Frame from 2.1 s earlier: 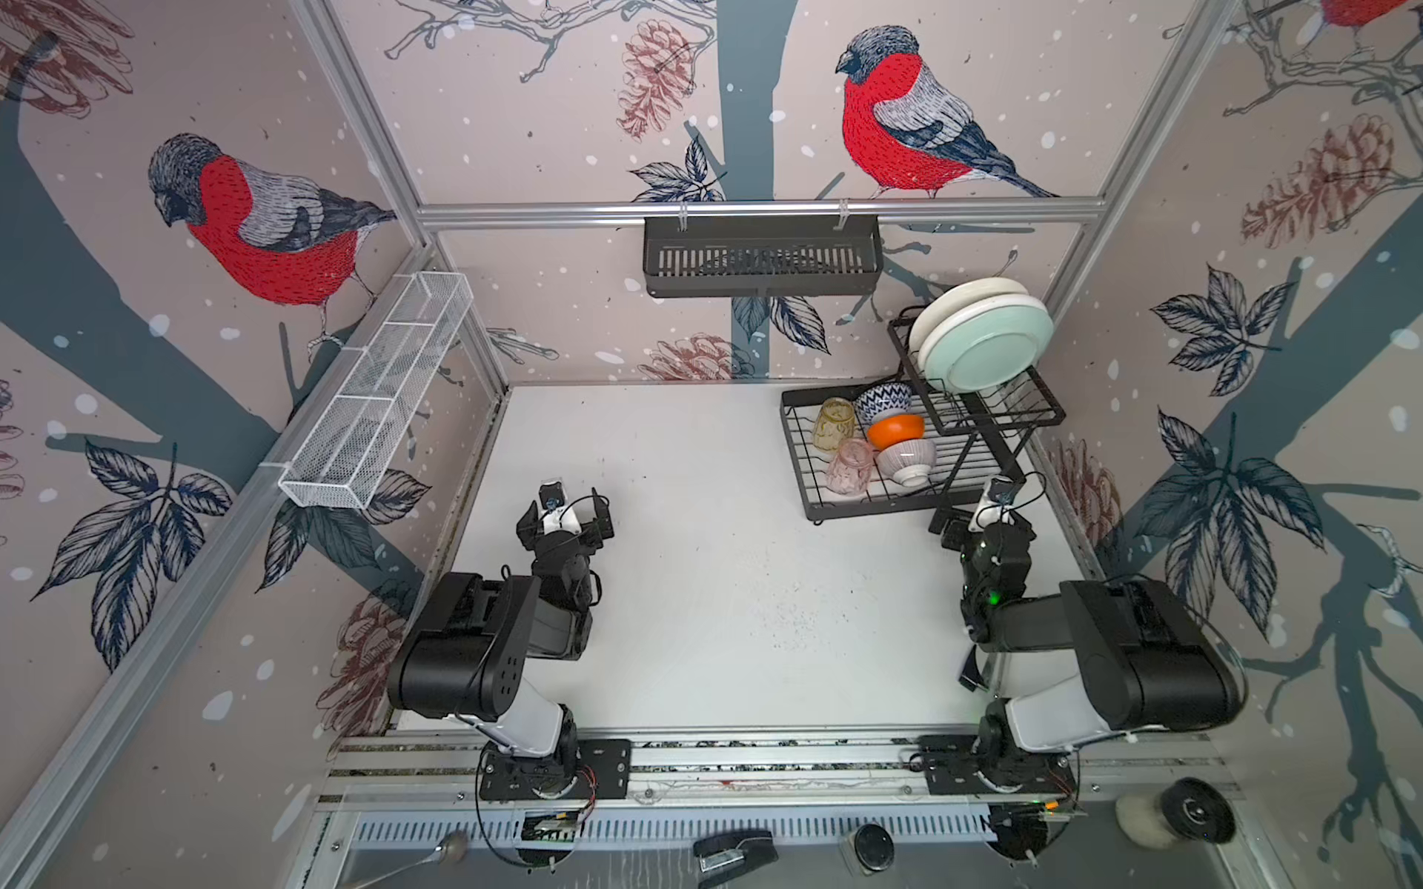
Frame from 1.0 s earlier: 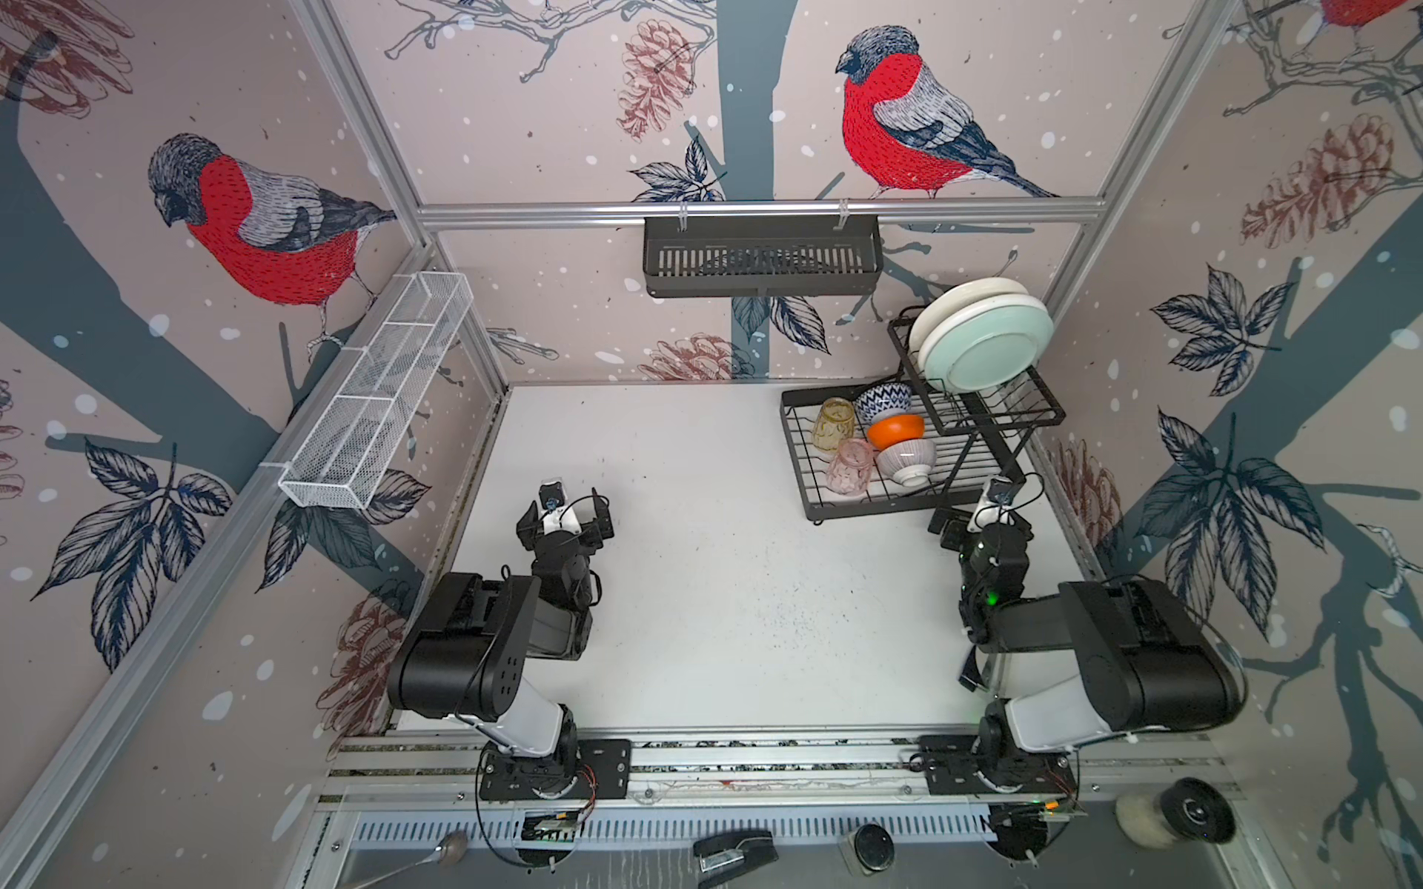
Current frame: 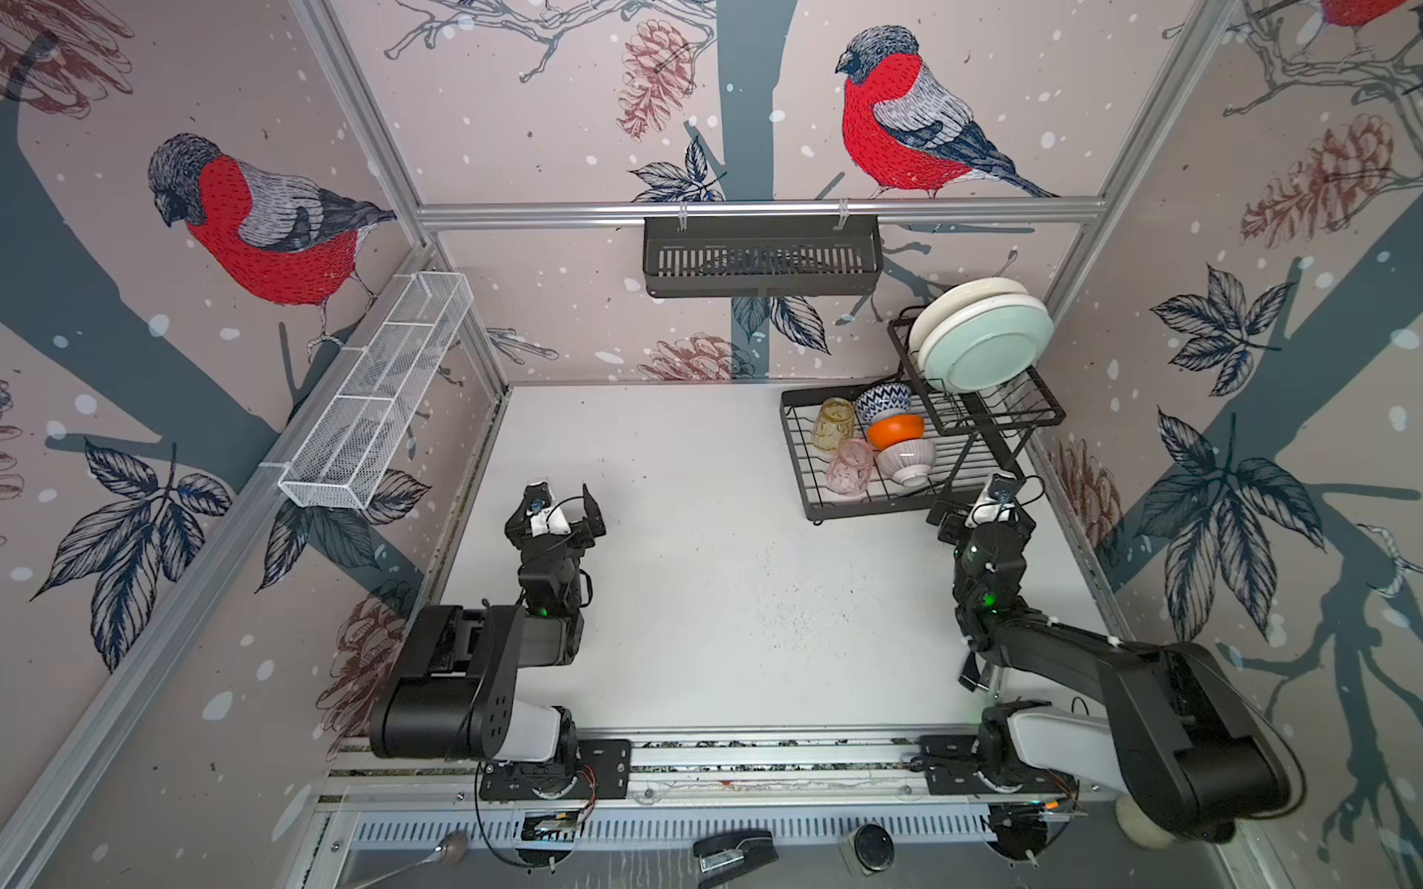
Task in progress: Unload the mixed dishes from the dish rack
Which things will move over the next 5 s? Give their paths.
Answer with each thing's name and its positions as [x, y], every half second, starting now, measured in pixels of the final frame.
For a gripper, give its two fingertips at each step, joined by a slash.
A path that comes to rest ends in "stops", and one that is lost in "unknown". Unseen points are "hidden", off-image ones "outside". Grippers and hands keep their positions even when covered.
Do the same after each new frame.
black two-tier dish rack: [916, 427] [916, 427] [916, 427] [916, 427] [916, 427] [916, 427] [915, 426] [909, 425] [900, 426] [878, 431] [848, 441]
pink glass: [849, 467] [849, 467] [849, 467] [849, 467] [849, 467] [849, 467] [848, 467] [844, 465] [837, 467] [818, 478] [798, 496]
yellow glass: [834, 422] [834, 422] [834, 422] [834, 422] [834, 422] [834, 422] [833, 422] [827, 422] [818, 424] [796, 436] [768, 453]
orange bowl: [894, 431] [894, 431] [894, 431] [894, 431] [894, 431] [894, 431] [893, 431] [888, 430] [881, 430] [858, 438] [830, 450]
robot's left gripper: [528, 501]/[584, 488] [544, 481]/[598, 463] [613, 512]/[669, 506] [620, 521]/[677, 519] stops
robot's right gripper: [954, 479]/[1012, 496] [946, 456]/[1002, 478] [900, 492]/[944, 518] [878, 488]/[910, 514] [875, 482]/[896, 504] [873, 489]/[889, 507] [871, 491]/[881, 504] [867, 493]/[877, 506] [861, 497]/[871, 509] [844, 509]/[854, 521] [825, 525]/[838, 535]

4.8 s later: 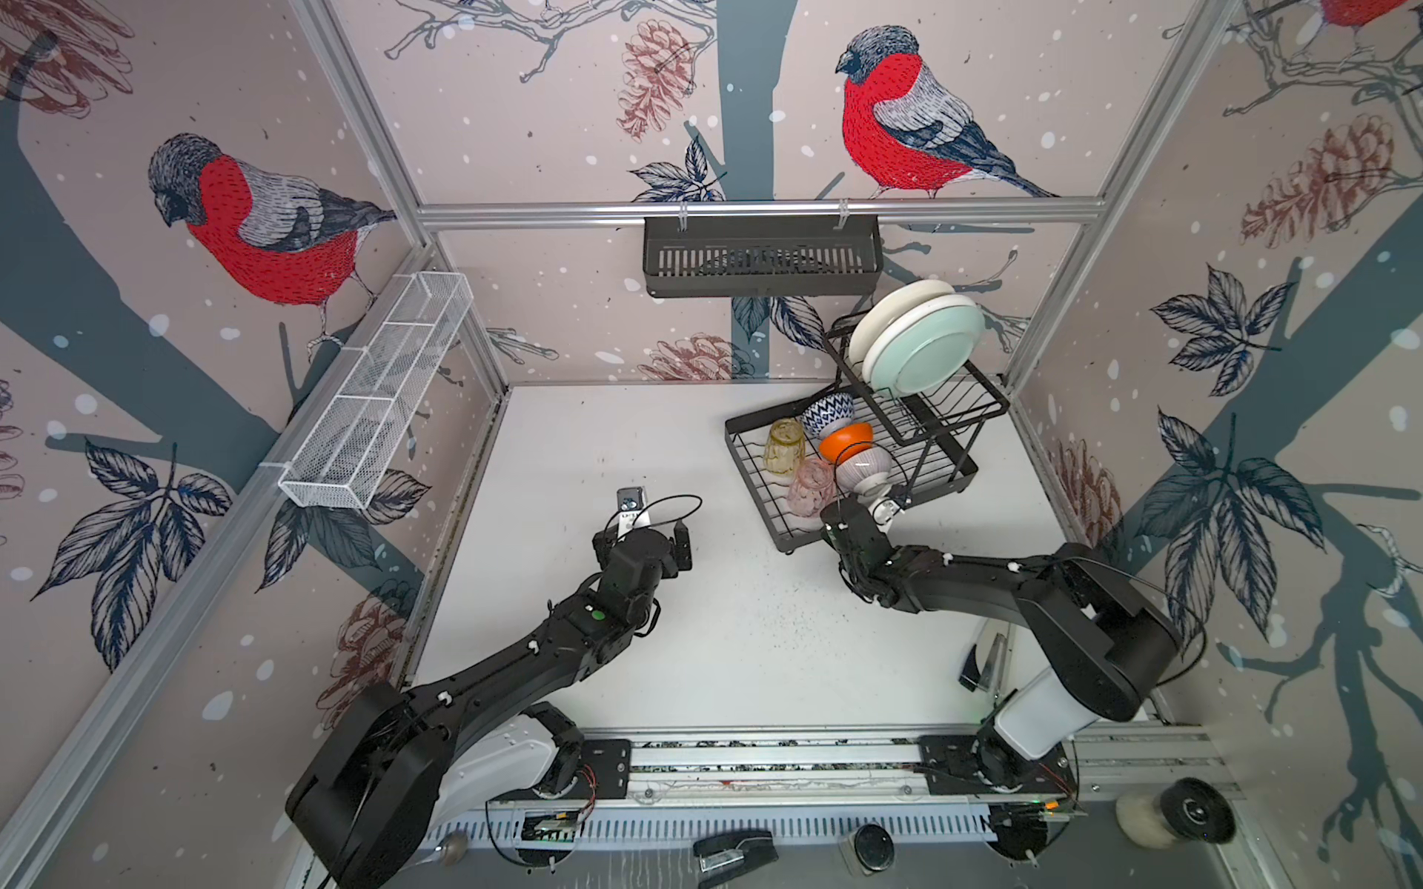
black two-tier dish rack: [865, 436] [823, 449] [792, 467] [800, 478] [805, 485] [801, 486] [790, 491] [780, 496] [770, 503] [768, 505] [778, 497]
pink glass: [809, 487] [780, 509] [765, 540] [786, 553] [798, 560] [798, 563] [796, 570] [794, 577] [791, 583] [794, 581] [808, 569]
yellow glass: [783, 444] [745, 467] [720, 502] [736, 520] [745, 531] [743, 536] [738, 547] [733, 558] [727, 569] [729, 573] [749, 570]
orange bowl: [845, 444] [807, 458] [778, 478] [789, 488] [796, 493] [793, 496] [785, 502] [777, 509] stops
robot's right gripper: [836, 518]/[847, 529] [807, 538]/[821, 545] [799, 560]/[814, 564] [830, 568]/[843, 572] [841, 567]/[862, 575] [846, 557]/[859, 562] [856, 551]/[863, 553] [847, 554]/[855, 555] [830, 556]/[839, 555] [838, 539]/[845, 539] [850, 523]/[853, 523]

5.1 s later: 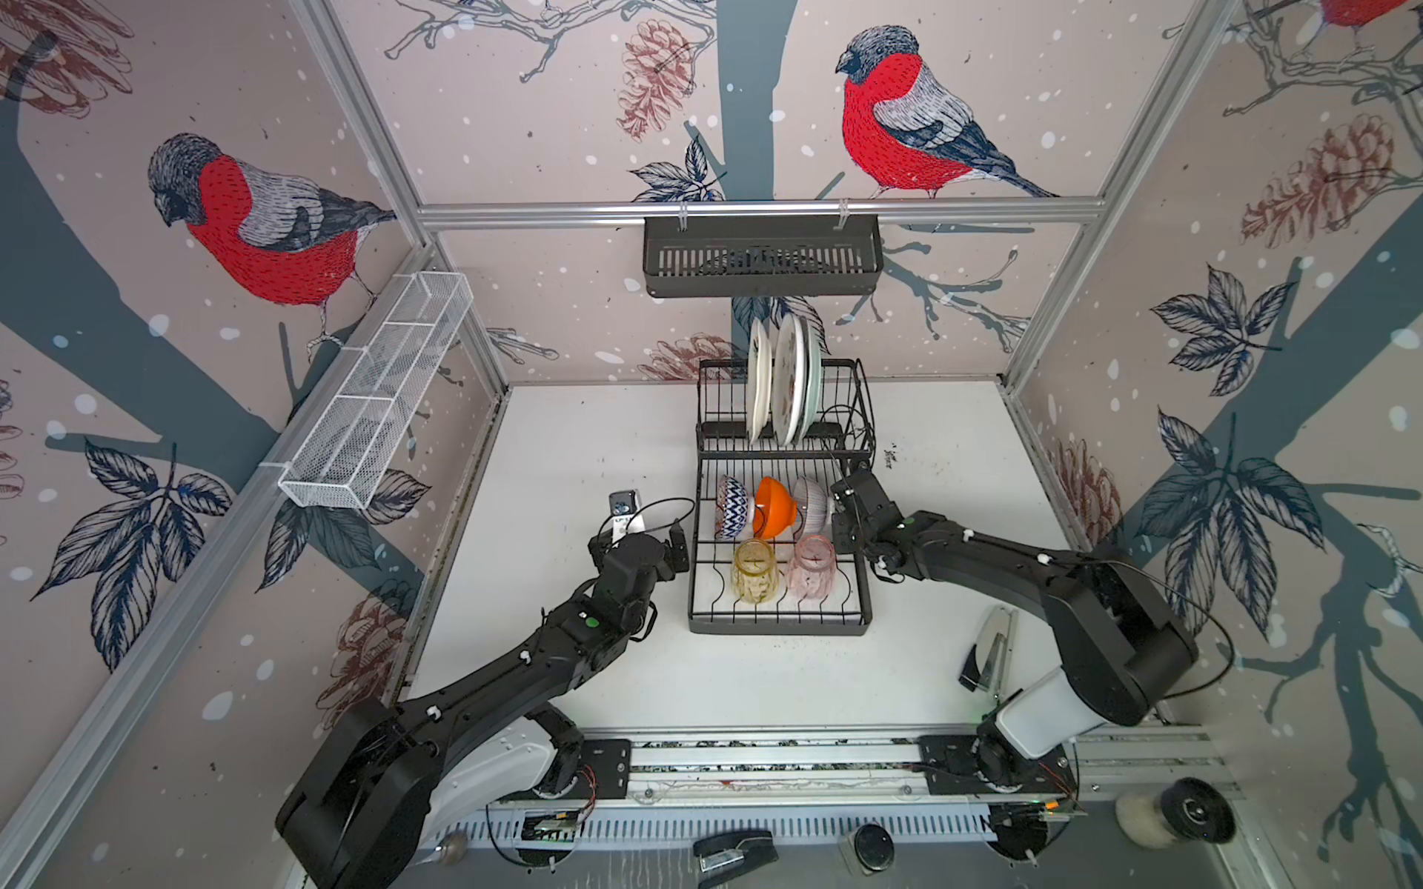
black two-tier dish rack: [780, 496] [782, 480] [785, 476] [796, 486] [805, 494] [808, 488] [809, 487] [806, 497] stops
pink glass: [812, 567] [813, 546] [818, 538] [827, 553] [834, 565] [834, 558] [836, 560] [833, 573] stops
yellow glass: [754, 569] [759, 551] [767, 547] [774, 559] [781, 568] [782, 561] [781, 559] [777, 568] stops
orange bowl: [772, 509] [772, 493] [774, 489] [787, 498] [798, 506] [796, 501] [796, 499] [799, 508] stops
robot's right gripper: [850, 519]/[852, 519] [850, 493]/[852, 493] [851, 482]/[868, 481] [846, 505]/[879, 508] [848, 503]/[879, 505] [852, 487]/[880, 488] [848, 495]/[882, 495] [848, 514]/[884, 513] [852, 518]/[887, 517] [855, 525]/[887, 525] [857, 536]/[888, 537]

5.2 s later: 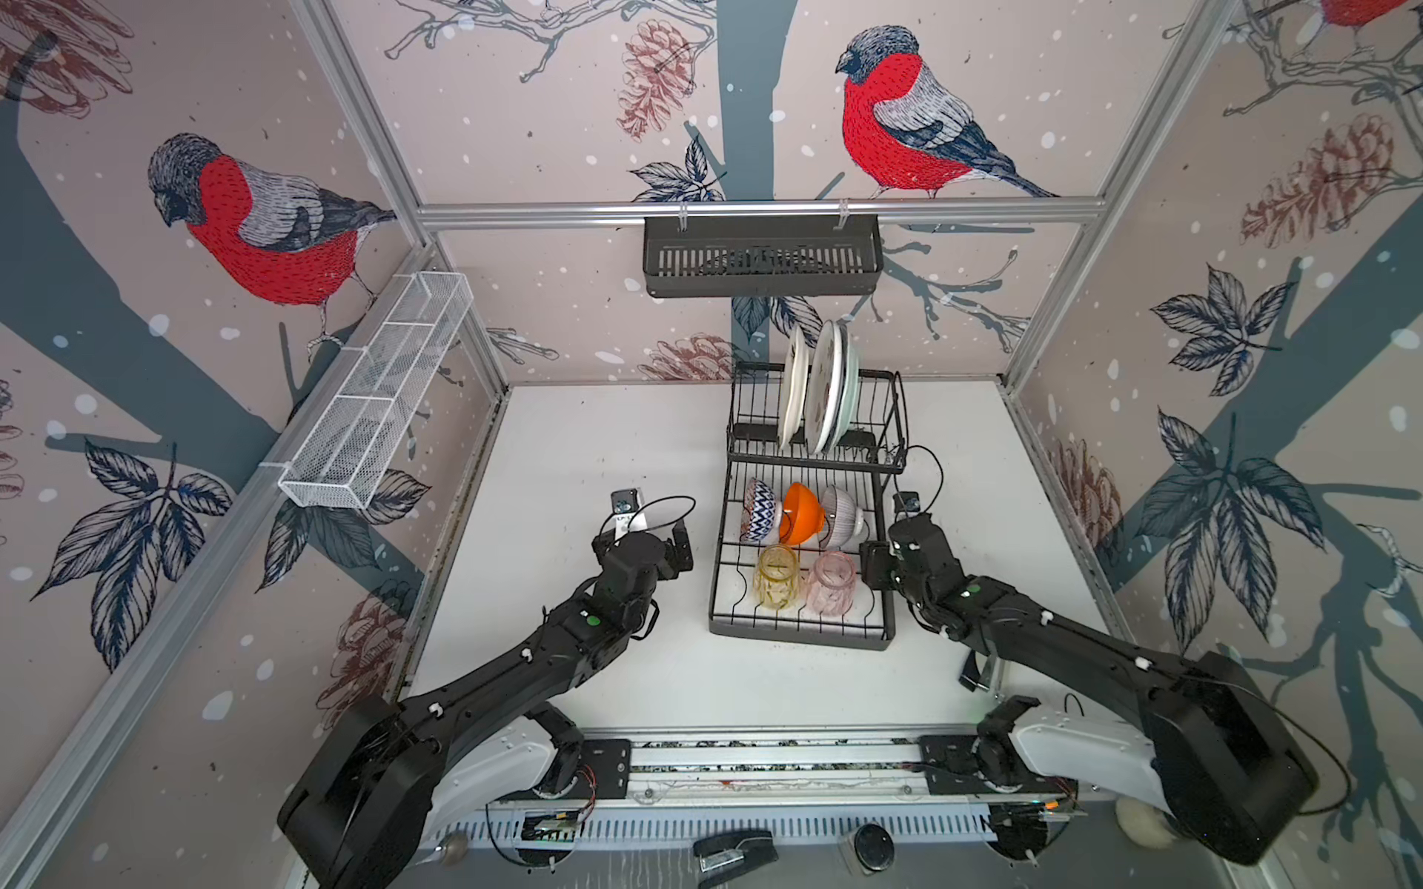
black two-tier dish rack: [807, 505] [807, 503] [798, 491] [782, 475] stops
pink glass: [832, 582] [832, 581] [822, 567] [808, 549] [805, 547] [805, 547] [805, 547] [816, 541] [829, 523] [824, 506] [821, 498]
yellow glass: [776, 576] [776, 575] [768, 563] [754, 549] stops
orange bowl: [800, 513] [800, 512] [790, 502] [774, 489] stops
robot's left gripper: [625, 527]/[681, 522] [627, 527]/[682, 522] [627, 527]/[682, 522] [626, 527]/[682, 522] [625, 525]/[681, 519] [624, 527]/[679, 521] [624, 527]/[679, 522] [634, 527]/[689, 523] [680, 515]/[721, 516] [739, 510]/[777, 518] [775, 504]/[811, 517]
robot's right gripper: [860, 543]/[891, 544] [873, 552]/[882, 553] [868, 530]/[871, 530] [846, 507]/[854, 506] [831, 489]/[872, 483] [784, 527]/[830, 518] [787, 537]/[822, 533] [809, 526]/[843, 528] [832, 502]/[860, 511] [832, 485]/[852, 499] [831, 478]/[844, 492]

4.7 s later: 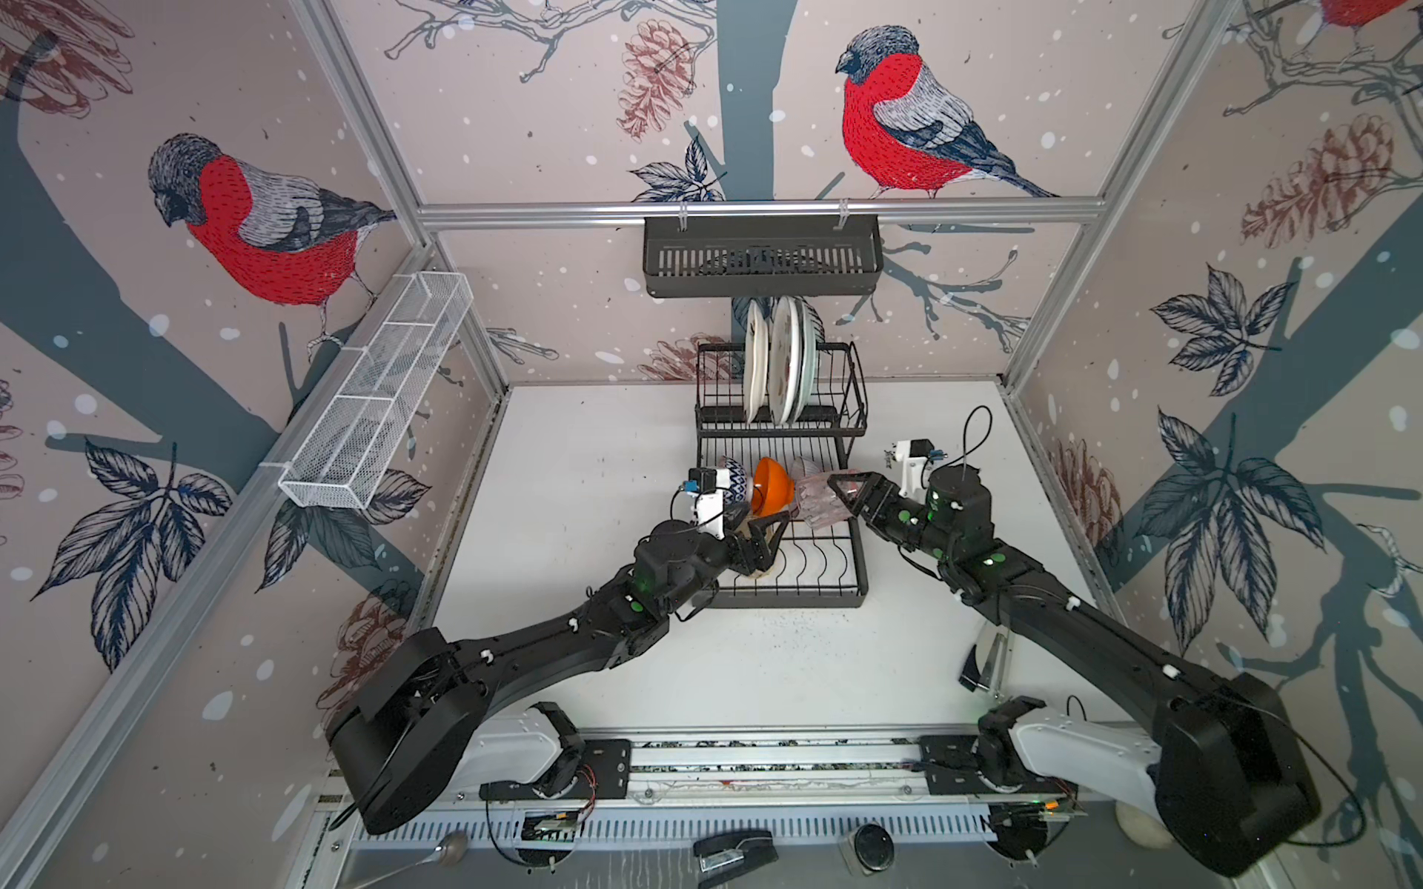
pink glass: [823, 500] [820, 497] [818, 493] [824, 491] [823, 497] [814, 489] [801, 485] [754, 478] [659, 481] hidden [554, 465]
robot's left gripper: [750, 505]/[788, 515] [786, 507]/[821, 520] [814, 502]/[833, 511] [828, 507]/[836, 511] [833, 525]/[836, 526] [813, 506]/[816, 507] [804, 505]/[807, 506] [760, 499]/[764, 500] [669, 500]/[672, 499] [594, 482]/[597, 480] [565, 449]/[568, 447]
robot's right gripper: [832, 480]/[849, 494] [830, 478]/[843, 492] [832, 482]/[843, 496] [838, 477]/[848, 492] [841, 488]/[849, 503] [843, 503]/[859, 521] [850, 504]/[871, 522] [853, 505]/[878, 522] [847, 508]/[876, 523] [853, 513]/[887, 523] [861, 515]/[897, 526]

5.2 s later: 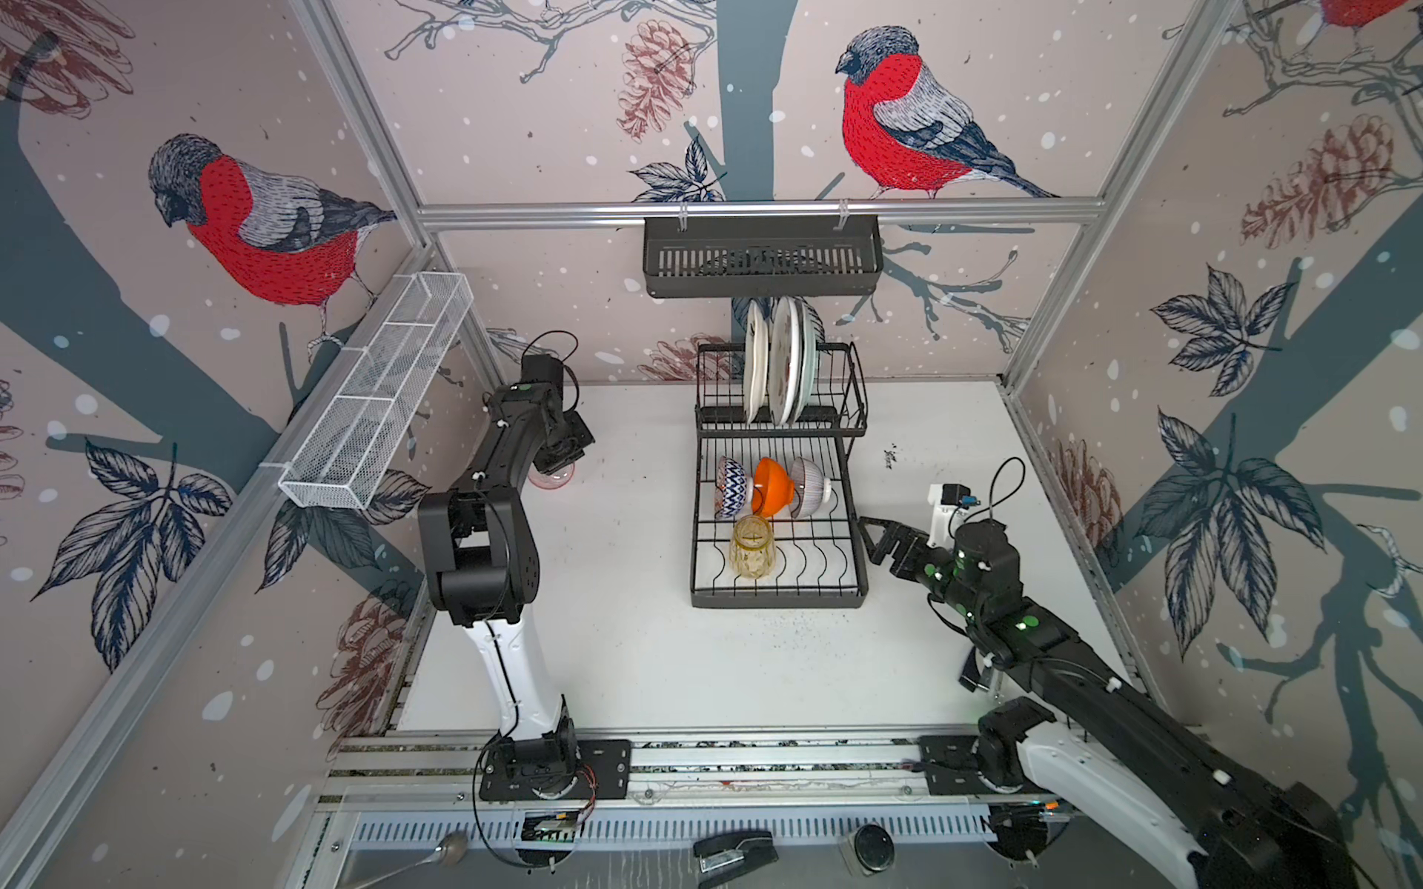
robot's left gripper: [572, 458]/[575, 456] [575, 462]/[578, 461] [567, 453]/[572, 451] [550, 454]/[581, 443] [538, 442]/[575, 429] [526, 461]/[579, 439] [570, 483]/[620, 461] [590, 478]/[638, 463] [593, 496]/[639, 482] [597, 502]/[642, 487] [603, 506]/[646, 491]
robot's right gripper: [861, 519]/[897, 530] [861, 526]/[897, 537] [858, 525]/[893, 538] [855, 525]/[890, 537] [857, 523]/[892, 535] [860, 524]/[895, 533] [847, 529]/[885, 533] [801, 534]/[843, 532] [734, 536]/[781, 531] [717, 545]/[766, 539] [721, 535]/[763, 532]

